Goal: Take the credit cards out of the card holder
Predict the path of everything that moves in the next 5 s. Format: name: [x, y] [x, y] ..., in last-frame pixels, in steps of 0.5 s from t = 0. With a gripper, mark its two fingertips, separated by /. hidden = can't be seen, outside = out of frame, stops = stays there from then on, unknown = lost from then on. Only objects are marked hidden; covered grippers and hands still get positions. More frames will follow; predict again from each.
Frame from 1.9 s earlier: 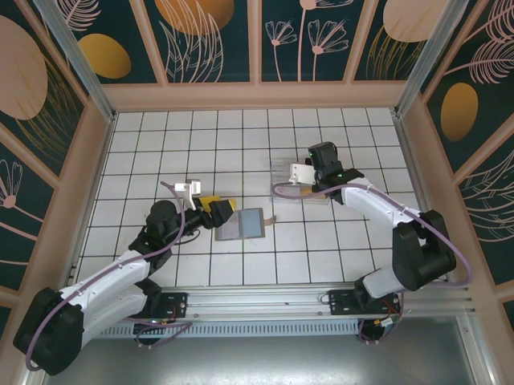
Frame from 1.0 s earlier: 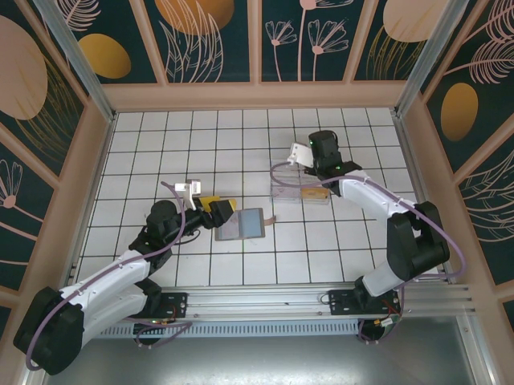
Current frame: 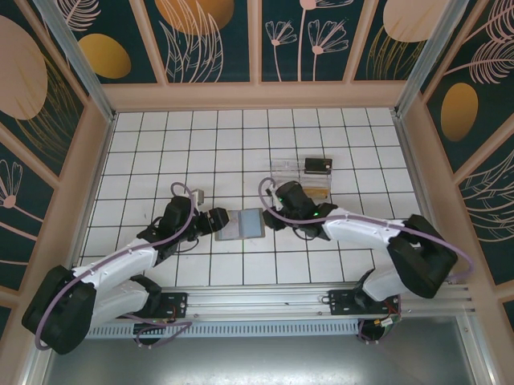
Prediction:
robot's left gripper: [213, 219]/[227, 215] [217, 227]/[227, 223] [218, 229]/[228, 225] [221, 229]/[231, 225] [222, 228]/[236, 223] [227, 222]/[239, 218] [215, 222]/[229, 216] [216, 226]/[230, 220] stops
robot's right gripper: [266, 215]/[273, 212] [264, 226]/[269, 224] [259, 225]/[265, 223] [259, 225]/[265, 223] stops

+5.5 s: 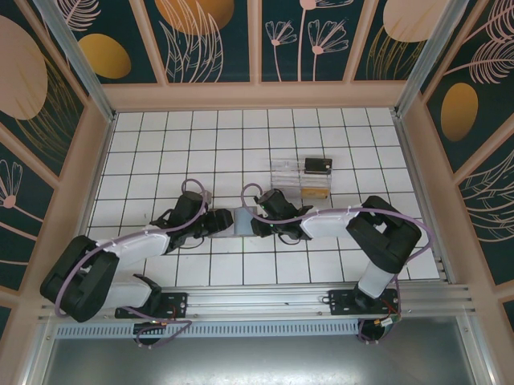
robot's left gripper: [219, 224]/[232, 219] [215, 225]/[228, 220] [213, 225]/[226, 220] [211, 226]/[224, 221] [213, 227]/[226, 222] [218, 226]/[231, 221] [229, 220]/[240, 215] [233, 217]/[243, 213] [231, 220]/[236, 218] [231, 224]/[237, 222] [233, 225]/[235, 224]

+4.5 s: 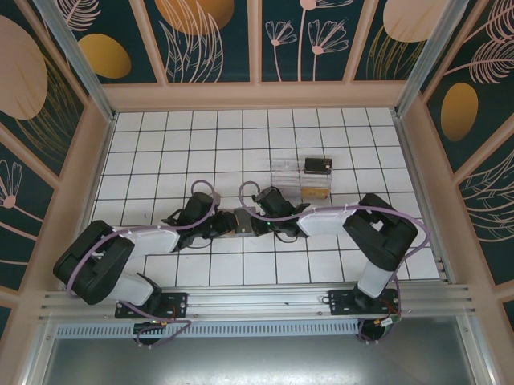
robot's left gripper: [231, 224]/[237, 222] [233, 225]/[235, 224] [233, 225]/[234, 225] [226, 225]/[226, 224] [228, 226]/[229, 225] [227, 227]/[230, 226] [227, 227]/[230, 225] [227, 223]/[231, 222] [229, 227]/[232, 225] [231, 226]/[231, 226] [225, 226]/[226, 225]

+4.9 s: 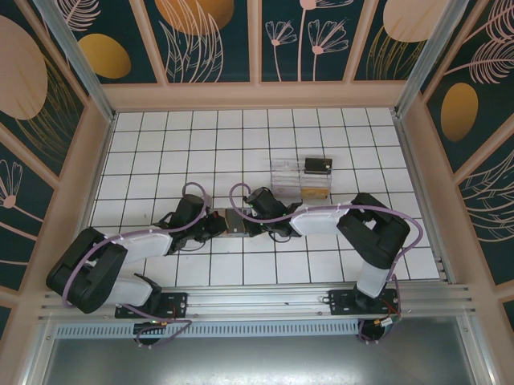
black credit card: [235, 221] [237, 221] [237, 221] [236, 221] [236, 220] [234, 220] [233, 219] [229, 219] [220, 217] [220, 210] [225, 204]
robot's left gripper: [226, 225]/[227, 225] [228, 225]/[229, 225] [229, 226]/[229, 226] [226, 224]/[227, 224] [228, 225]/[228, 225] [229, 224]/[230, 224] [225, 222]/[225, 222] [221, 223]/[222, 222] [211, 224]/[211, 224] [210, 215]/[211, 214] [222, 209]/[222, 209]
robot's right gripper: [247, 224]/[250, 223] [247, 223]/[249, 223] [247, 224]/[249, 223] [247, 224]/[250, 223] [249, 222]/[252, 221] [251, 221]/[253, 220] [251, 221]/[253, 220] [251, 221]/[253, 220] [251, 222]/[254, 221] [253, 220]/[257, 219] [256, 198]/[263, 197]

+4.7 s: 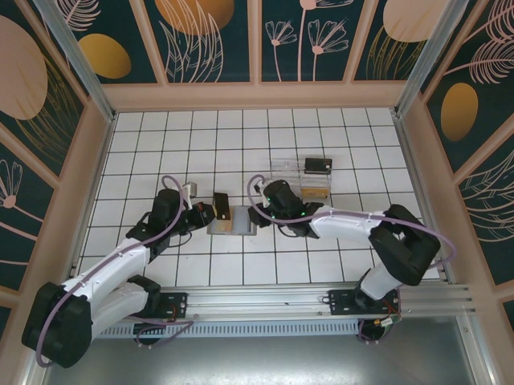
black credit card: [222, 206] [228, 203] [234, 200] [235, 198] [239, 197] hidden hidden hidden hidden hidden [318, 164]
robot's left gripper: [215, 210]/[215, 210] [225, 207]/[225, 207] [226, 204]/[227, 204] [227, 204]/[227, 204] [224, 205]/[229, 203] [215, 199]/[229, 197] [213, 198]/[226, 198] [212, 198]/[224, 199] stops
robot's right gripper: [251, 212]/[256, 210] [251, 196]/[255, 196] [245, 198]/[248, 198] [242, 199]/[244, 199] [243, 199]/[244, 199] [263, 177]/[263, 176] [297, 170]/[298, 169] [317, 155]/[318, 154] [318, 167]/[318, 167] stops

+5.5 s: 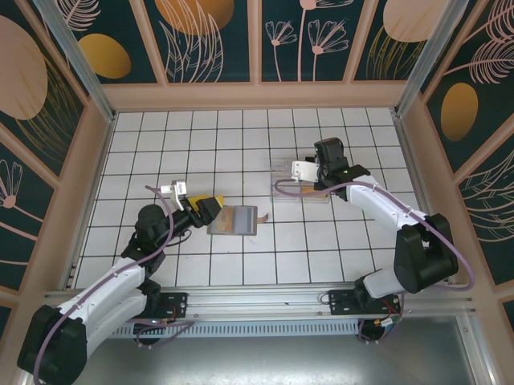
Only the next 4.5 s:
robot's left gripper: [209, 197]/[222, 197] [209, 197]/[222, 198] [209, 197]/[222, 198] [205, 204]/[221, 201] [204, 218]/[218, 213] [208, 225]/[219, 219] [214, 226]/[216, 225] [215, 226]/[216, 225] [214, 225]/[215, 224] [204, 219]/[207, 218]
robot's right gripper: [319, 169]/[319, 168] [318, 166]/[319, 156] [318, 155]/[322, 144] [276, 173]/[284, 166] [253, 221]/[259, 218] [249, 217]/[253, 216] [244, 222]/[249, 220] [235, 220]/[241, 219] [222, 214]/[228, 212] [229, 211]/[236, 210]

